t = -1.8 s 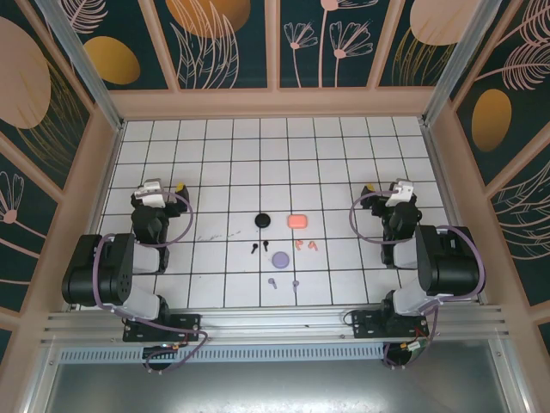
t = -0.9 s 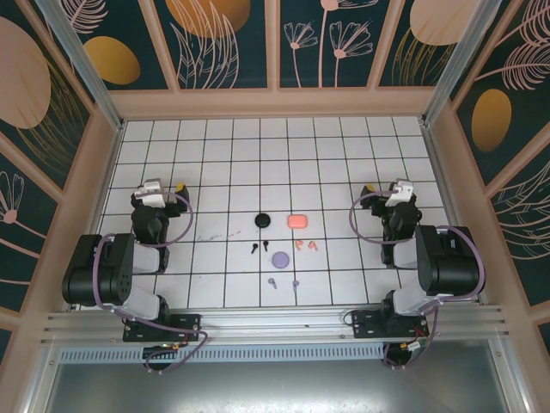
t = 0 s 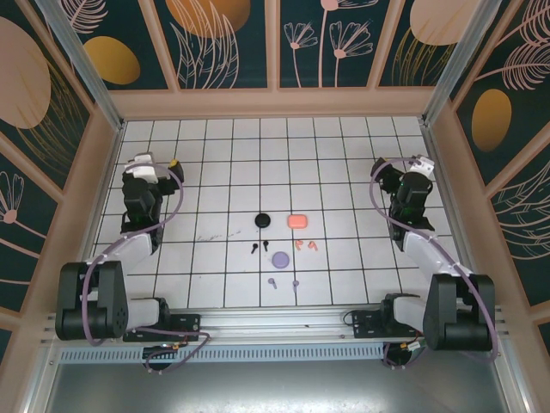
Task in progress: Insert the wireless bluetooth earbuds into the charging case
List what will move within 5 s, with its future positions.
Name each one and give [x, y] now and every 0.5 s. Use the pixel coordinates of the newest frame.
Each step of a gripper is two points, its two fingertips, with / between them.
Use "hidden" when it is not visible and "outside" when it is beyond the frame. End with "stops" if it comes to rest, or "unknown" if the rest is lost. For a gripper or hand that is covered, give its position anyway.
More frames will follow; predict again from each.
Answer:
round purple charging case: [280, 260] [280, 260] [280, 260] [280, 260] [280, 260] [280, 260] [280, 260] [280, 260] [280, 260] [278, 194] [268, 178]
robot's left gripper: [140, 166]/[172, 162] [157, 163]/[180, 151] [178, 185]/[199, 171] [180, 190]/[200, 175] [181, 191]/[201, 177] [182, 192]/[202, 178] [182, 192]/[202, 177] [182, 192]/[202, 177] [184, 187]/[201, 172] [206, 193]/[219, 184] [241, 193]/[250, 191]
robot's right gripper: [384, 160]/[411, 174] [337, 190]/[359, 197] [289, 232]/[311, 234] [271, 253]/[293, 253] [272, 257]/[294, 257] [273, 255]/[294, 255] [274, 255]/[292, 255] [272, 258]/[291, 257] [272, 256]/[286, 256] [275, 186]/[286, 192] [265, 170]/[275, 179]

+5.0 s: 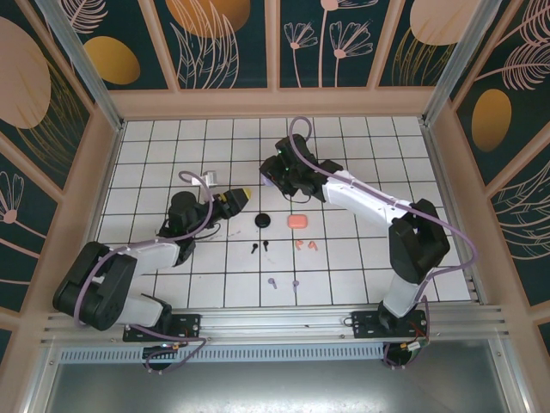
round purple charging case: [268, 178] hidden hidden hidden [264, 175] [274, 180] [282, 187] [282, 187] [282, 184] stops
robot's left gripper: [241, 193]/[249, 191] [255, 185]/[262, 185] [258, 181]/[263, 181] [259, 180]/[262, 180] [260, 178]/[263, 178] [273, 177]/[275, 178] [279, 188]/[280, 189] stops
robot's right gripper: [265, 170]/[275, 179] [260, 170]/[269, 180] [257, 170]/[267, 179] [257, 170]/[266, 179] [259, 160]/[276, 178] [284, 167]/[304, 174] [290, 183]/[305, 183] [285, 185]/[297, 184] [295, 188]/[305, 189] [293, 185]/[303, 185] [282, 179]/[291, 179]

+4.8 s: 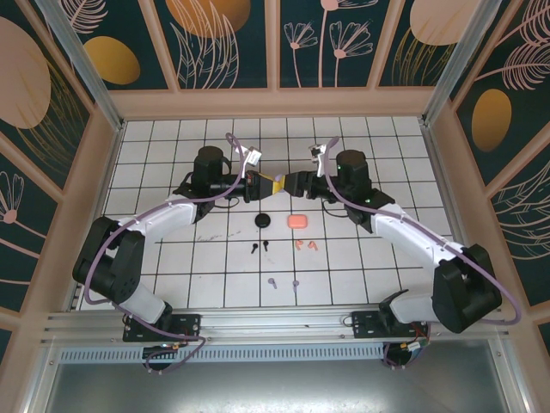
round purple charging case: [281, 182] [281, 180] [280, 178] [281, 176] [282, 176] [282, 176] [282, 176] [287, 175] [292, 173] [292, 177] [284, 186]
robot's left gripper: [278, 184]/[280, 185] [276, 181]/[278, 183] [277, 178]/[278, 180] [279, 178]/[280, 180] [279, 178]/[280, 180] [279, 178]/[280, 180] [279, 178]/[280, 180] [279, 177]/[280, 179] [275, 167]/[281, 175] [272, 164]/[278, 173] [274, 178]/[278, 184]
robot's right gripper: [281, 180]/[292, 178] [286, 182]/[295, 182] [291, 184]/[300, 184] [293, 186]/[300, 185] [292, 181]/[298, 180] [290, 177]/[295, 176] [288, 178]/[291, 178] [287, 176]/[287, 176] [295, 169]/[295, 169] [304, 177]/[304, 177] [290, 186]/[290, 186]

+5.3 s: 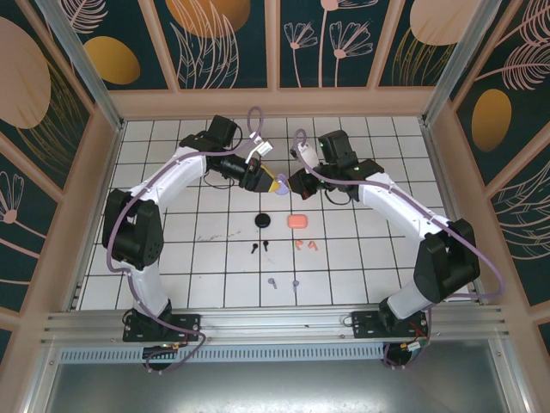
round purple charging case: [281, 185] [279, 184] [278, 184] [278, 184] [278, 183] [264, 163] [232, 143] [224, 137] [222, 136] [225, 137] [228, 138]
robot's left gripper: [275, 181]/[278, 186] [278, 186]/[280, 190] [278, 187]/[280, 190] [279, 187]/[280, 189] [278, 187]/[279, 189] [264, 168]/[266, 170] [233, 145]/[238, 147] [225, 140]/[229, 142] [226, 141]/[230, 143] [228, 142]/[232, 144] [231, 143]/[235, 145]
robot's right gripper: [289, 183]/[289, 183] [286, 182]/[286, 182] [286, 182]/[286, 182] [285, 182]/[285, 182] [285, 178]/[297, 172] [290, 203]/[304, 199] [272, 262]/[286, 258] [262, 283]/[275, 279] [265, 283]/[276, 279] stops

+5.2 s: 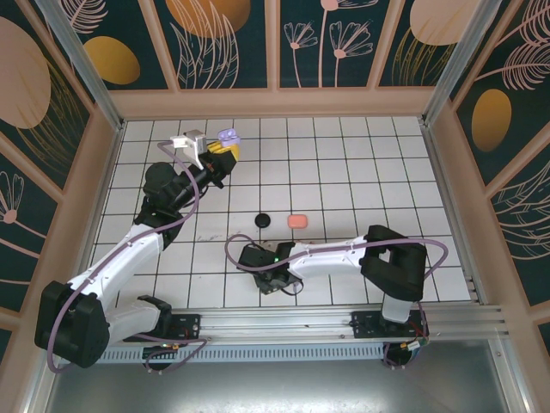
round purple charging case: [229, 139] [231, 141] [235, 152] [243, 165] [254, 163] [258, 161] [258, 161] [259, 161] [260, 162] [258, 159] [258, 157]
robot's left gripper: [232, 144]/[236, 146] [234, 145]/[237, 147] [236, 157]/[240, 160] [244, 170]/[247, 174] [255, 164]/[259, 169] [261, 163]/[264, 169] stops
robot's right gripper: [268, 282]/[275, 279] [270, 281]/[273, 280] [271, 246]/[273, 246] [299, 172]/[301, 172] [273, 152]/[274, 151] [264, 153]/[265, 153] [260, 156]/[261, 156] [259, 157]/[260, 157] [257, 162]/[258, 162] [244, 165]/[261, 155] [278, 145]/[298, 140]

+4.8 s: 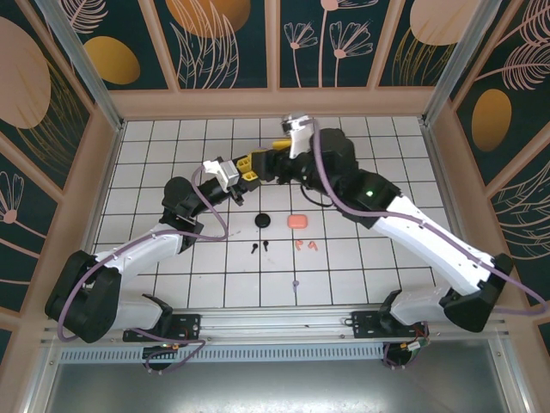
round purple charging case: [259, 157] [258, 157] [252, 159] [248, 161] [247, 161] [247, 161] [247, 161] [247, 161] [248, 159] [254, 158] [261, 157]
robot's left gripper: [263, 162]/[266, 167] [260, 161]/[263, 166] [254, 162]/[258, 167] [251, 163]/[255, 169] [250, 164]/[254, 169] [250, 164]/[254, 169] [250, 164]/[254, 169] [250, 164]/[254, 169] [251, 163]/[255, 168] [257, 162]/[261, 167] [263, 161]/[266, 167]
robot's right gripper: [253, 154]/[273, 146] [293, 185]/[312, 185] [291, 256]/[307, 257] [292, 278]/[305, 279] [294, 281]/[304, 282] [294, 281]/[303, 282] [295, 282]/[302, 283] [293, 280]/[296, 281] [293, 231]/[296, 232] [299, 149]/[301, 149] [277, 139]/[280, 139]

